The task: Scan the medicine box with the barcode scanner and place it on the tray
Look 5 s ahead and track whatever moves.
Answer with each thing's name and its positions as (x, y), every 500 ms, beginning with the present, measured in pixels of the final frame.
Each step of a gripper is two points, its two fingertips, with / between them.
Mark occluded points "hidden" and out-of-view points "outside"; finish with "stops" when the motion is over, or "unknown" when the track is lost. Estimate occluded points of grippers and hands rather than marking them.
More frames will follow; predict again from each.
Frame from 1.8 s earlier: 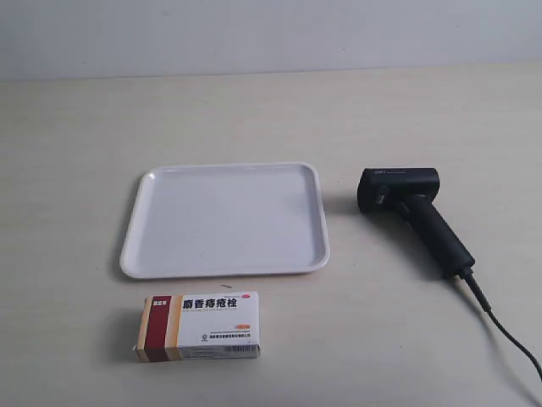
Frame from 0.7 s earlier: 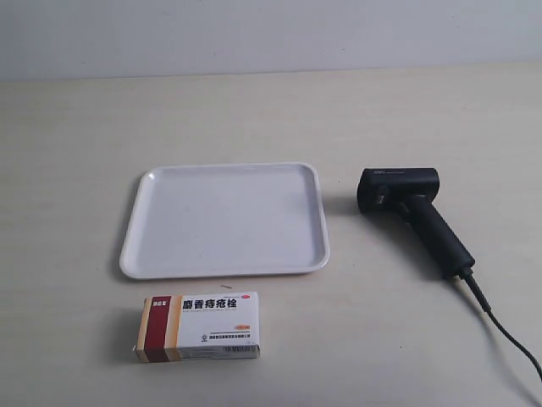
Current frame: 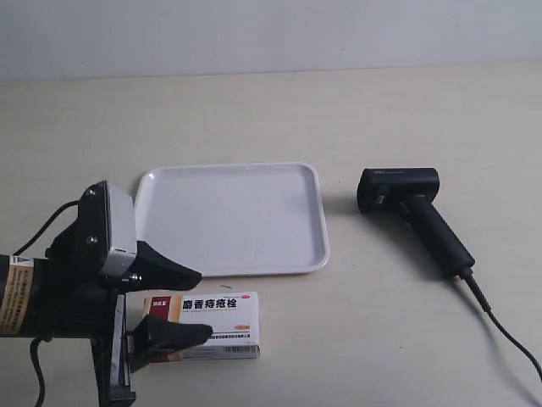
white and red medicine box: (198, 326) (198, 326) (194, 250) (191, 189) (189, 194) (188, 197) (189, 199) (190, 201) (194, 199) (200, 196) (205, 200)
black barcode scanner: (416, 217) (416, 217) (416, 217) (416, 217) (416, 217) (418, 210) (423, 191) (427, 172) (423, 168) (420, 171) (421, 184)
robot's left gripper: (200, 282)/(210, 334) (191, 286)/(200, 369) (199, 272)/(205, 324) (182, 174)/(190, 216) (187, 184)/(191, 224) (187, 182)/(192, 222) (188, 182)/(192, 222) (191, 187)/(193, 228) (196, 182)/(198, 223) (203, 181)/(214, 213) (206, 193)/(221, 222)
robot's right gripper: outside outside outside outside (411, 192)/(456, 188) (381, 216)/(426, 204) (396, 189)/(436, 171) (399, 177)/(437, 151) (396, 180)/(431, 153) (398, 178)/(438, 160) (396, 200)/(436, 191)

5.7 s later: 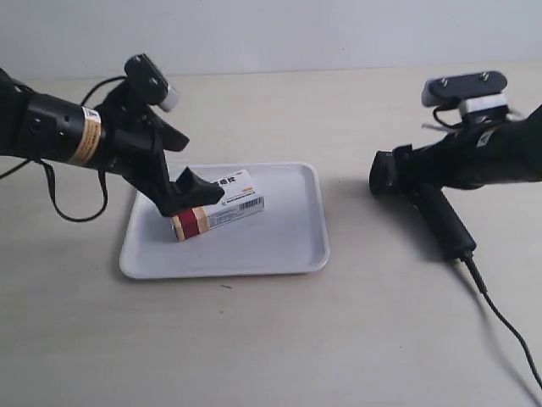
robot's left gripper: (189, 151)/(223, 201) (167, 51)/(175, 61) (24, 168)/(25, 169) outside outside outside outside stops
robot's right gripper: (388, 176)/(456, 167) outside outside outside outside outside outside outside outside outside outside

